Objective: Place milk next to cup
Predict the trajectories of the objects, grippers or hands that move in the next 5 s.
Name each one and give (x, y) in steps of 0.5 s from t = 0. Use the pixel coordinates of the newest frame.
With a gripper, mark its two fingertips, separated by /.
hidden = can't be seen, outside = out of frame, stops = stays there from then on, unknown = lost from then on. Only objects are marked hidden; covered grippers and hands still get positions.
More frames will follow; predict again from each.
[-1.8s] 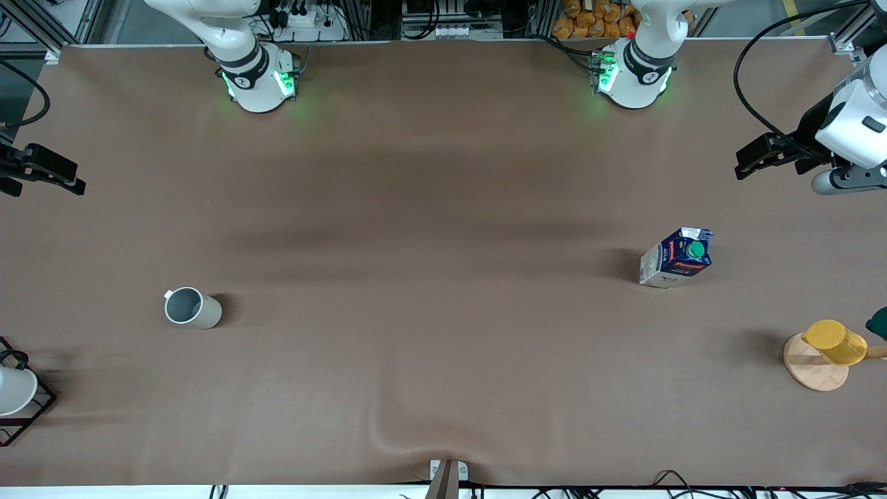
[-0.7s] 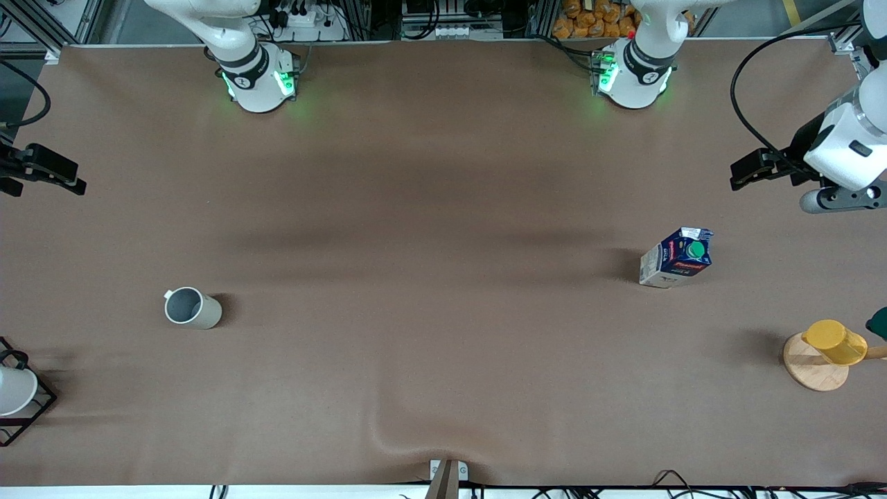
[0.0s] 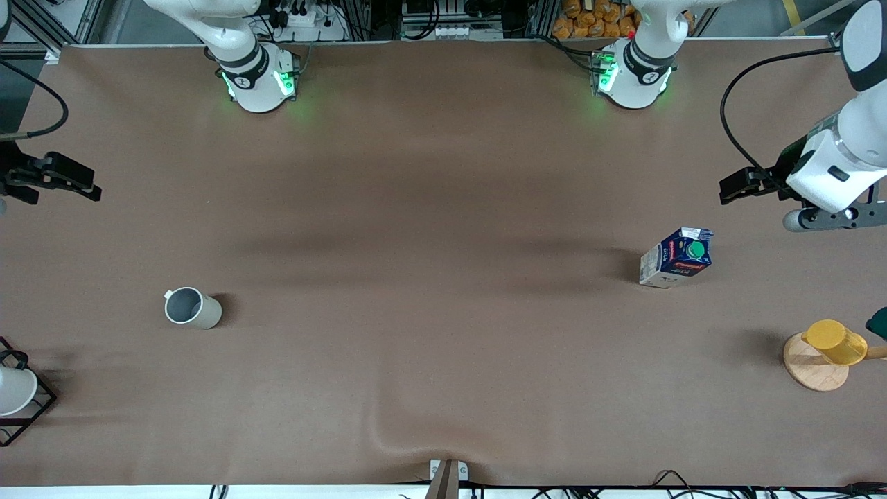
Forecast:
grey mug: (193, 308) (193, 308) (193, 308) (193, 308) (193, 308) (193, 308) (193, 308) (194, 308) (196, 310) (234, 334) (347, 317)
robot's left gripper: (724, 201)/(776, 196) (700, 223)/(748, 220) (684, 236)/(728, 233) (679, 245)/(721, 241) (673, 247)/(713, 243) (672, 247)/(704, 244) (678, 247)/(695, 246) (678, 251)/(696, 250) (684, 238)/(705, 237) (690, 234)/(711, 234) (684, 227)/(706, 226)
robot's right gripper: (40, 199)/(97, 196) (62, 216)/(116, 213) (97, 247)/(145, 244) (177, 288)/(219, 280) (184, 311)/(226, 296) (180, 314)/(216, 293) (185, 300)/(217, 278) (191, 301)/(217, 282) (201, 298)/(204, 297) (233, 321)/(234, 320) (357, 300)/(358, 298)

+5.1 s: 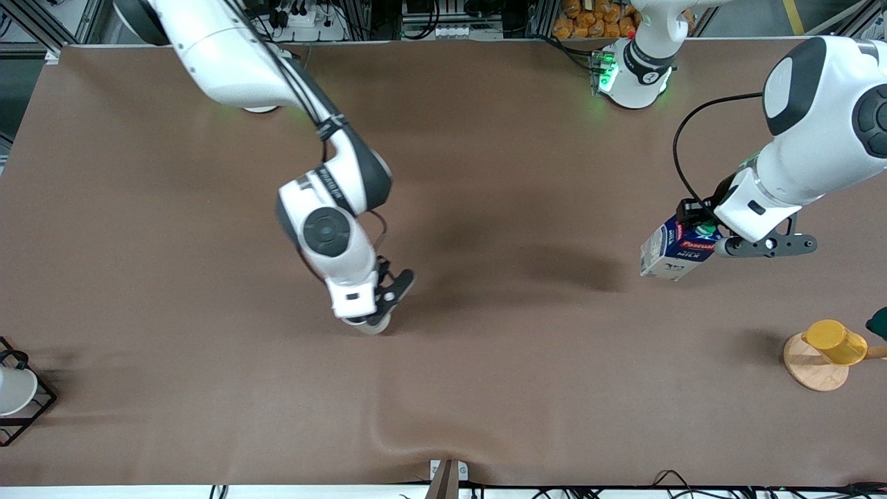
grey mug: (369, 313) (421, 286) (443, 262) (449, 256) stops
blue and white milk carton: (679, 248) (685, 241) (685, 239) (674, 236) (626, 231) (559, 219) (502, 207) (472, 203) (459, 203) (453, 205) (448, 207)
robot's left gripper: (684, 225)/(706, 224) (689, 219)/(711, 218) (690, 217)/(712, 215) (682, 216)/(703, 214) (630, 208)/(651, 205) (549, 195)/(569, 194) (492, 187)/(512, 186) (457, 183)/(475, 181) (446, 189)/(463, 186) (440, 192)/(457, 189) (433, 194)/(458, 190)
robot's right gripper: (371, 295)/(372, 293) (427, 266)/(429, 265) (452, 242)/(454, 241) (452, 248)/(469, 236) (426, 253)/(462, 231) (301, 293)/(342, 268) (145, 292)/(191, 270) (42, 235)/(102, 223) (58, 243)/(118, 233) (51, 204)/(106, 207) (28, 184)/(84, 188)

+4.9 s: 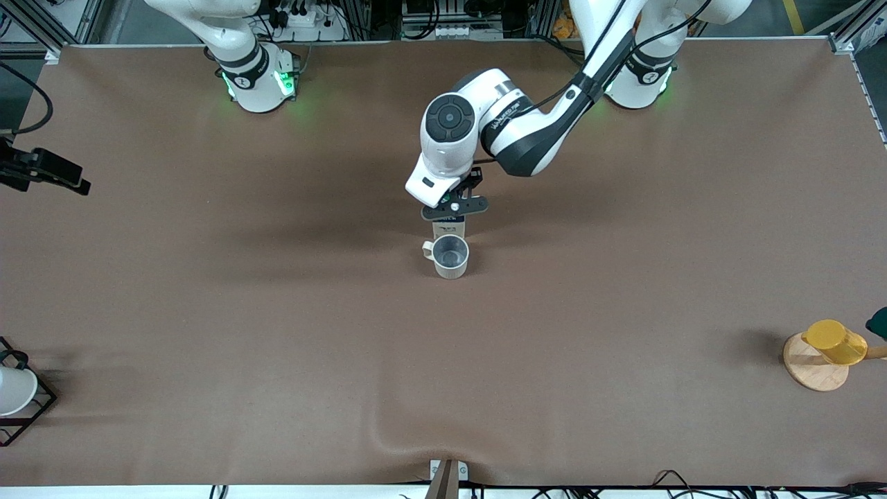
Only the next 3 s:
robot's left gripper: (435, 194)/(456, 191) (424, 195)/(463, 189) (463, 196)/(508, 184) (605, 205)/(652, 188) (697, 219)/(749, 208) (746, 208)/(801, 199) (754, 205)/(810, 197)

